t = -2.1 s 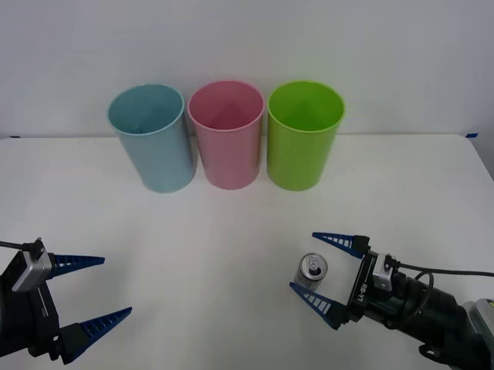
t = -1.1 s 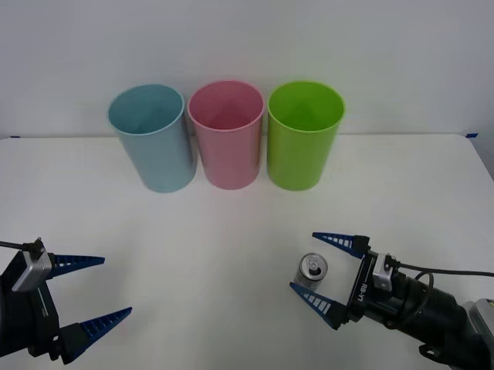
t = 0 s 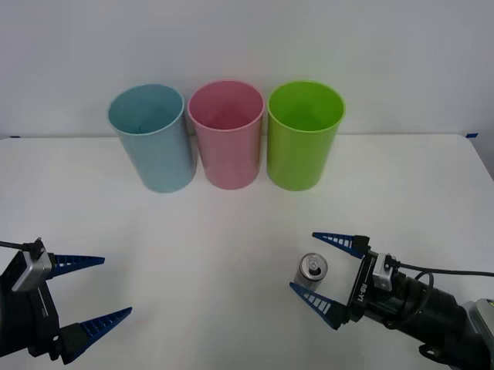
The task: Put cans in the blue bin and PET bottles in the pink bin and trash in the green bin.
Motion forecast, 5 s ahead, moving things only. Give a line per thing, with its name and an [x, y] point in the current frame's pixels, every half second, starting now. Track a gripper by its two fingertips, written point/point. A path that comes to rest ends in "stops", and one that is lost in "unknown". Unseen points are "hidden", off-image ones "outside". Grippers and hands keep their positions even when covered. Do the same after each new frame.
robot's right gripper: [293, 283]/[314, 237] [294, 281]/[313, 238] [302, 262]/[306, 255] [304, 259]/[304, 258] [304, 259]/[304, 258] [304, 259]/[304, 258] [300, 269]/[308, 249] [293, 283]/[314, 237] stops

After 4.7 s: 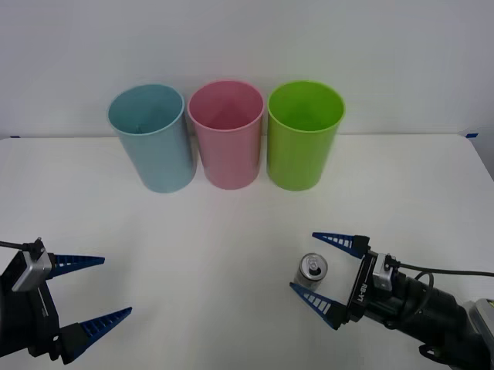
robot's right gripper: [293, 283]/[314, 237] [289, 281]/[310, 235] [297, 278]/[318, 232] [302, 286]/[323, 240] [304, 289]/[325, 245] [303, 292]/[324, 248] [297, 291]/[318, 248] [292, 290]/[313, 247] stops

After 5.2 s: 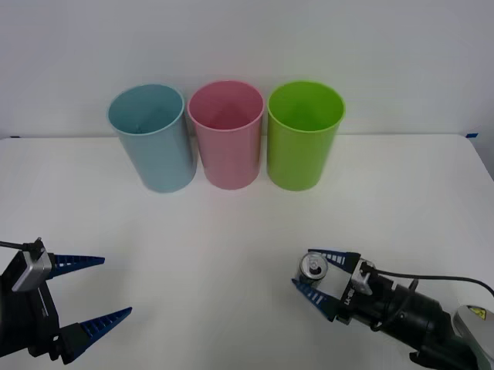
black and silver drink can: [310, 274] [311, 271] [311, 271] [311, 262] [309, 238] [301, 208] [280, 172] [246, 142] [214, 120] [190, 109] [172, 101]
robot's right gripper: [294, 280]/[310, 252] [300, 267]/[301, 264] [300, 267]/[301, 264] [299, 262]/[301, 260] [296, 238]/[297, 235] [288, 204]/[290, 201] [263, 165]/[265, 162] [226, 137]/[228, 134] [199, 115]/[202, 112] [176, 104]/[179, 102] [155, 96]/[158, 94]

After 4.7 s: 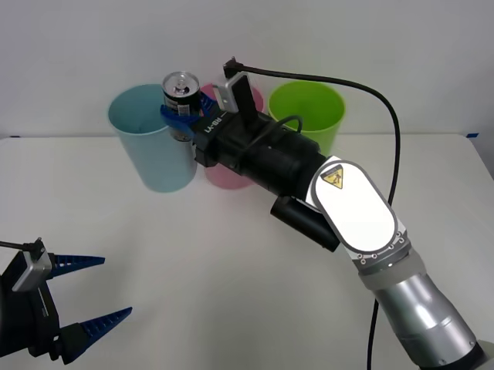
black and silver drink can: [182, 106] [167, 98] [151, 91] [156, 84] [157, 80] [153, 79] [142, 76] [140, 77] [140, 82] stops
robot's right gripper: [169, 100]/[172, 98] [147, 93]/[150, 91] [134, 85]/[137, 83] [150, 77]/[153, 75] [147, 78]/[150, 76] [143, 67]/[146, 65] [131, 70]/[134, 69] [130, 71]/[133, 69] [132, 76]/[135, 74] [134, 79]/[137, 77] [138, 70]/[141, 68]

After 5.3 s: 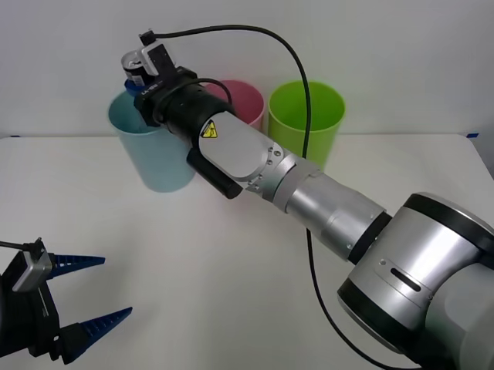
robot's right gripper: [134, 76]/[137, 74] [133, 76]/[136, 75] [127, 79]/[142, 71] [110, 87]/[154, 62] [110, 86]/[155, 61] [92, 70]/[140, 45] [27, 70]/[84, 40] [114, 79]/[157, 47] [186, 142]/[217, 104] [233, 215]/[253, 171] [282, 269]/[292, 221]

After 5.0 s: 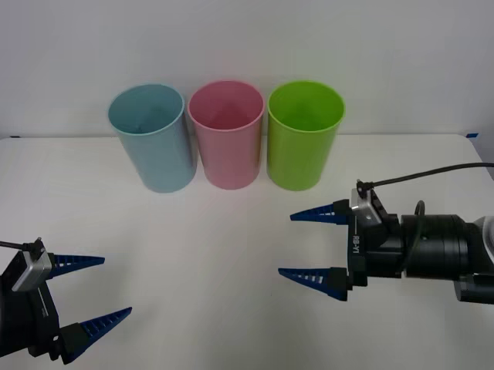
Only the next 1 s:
robot's right gripper: [282, 269]/[292, 221] [320, 304]/[321, 254] [320, 301]/[324, 251]

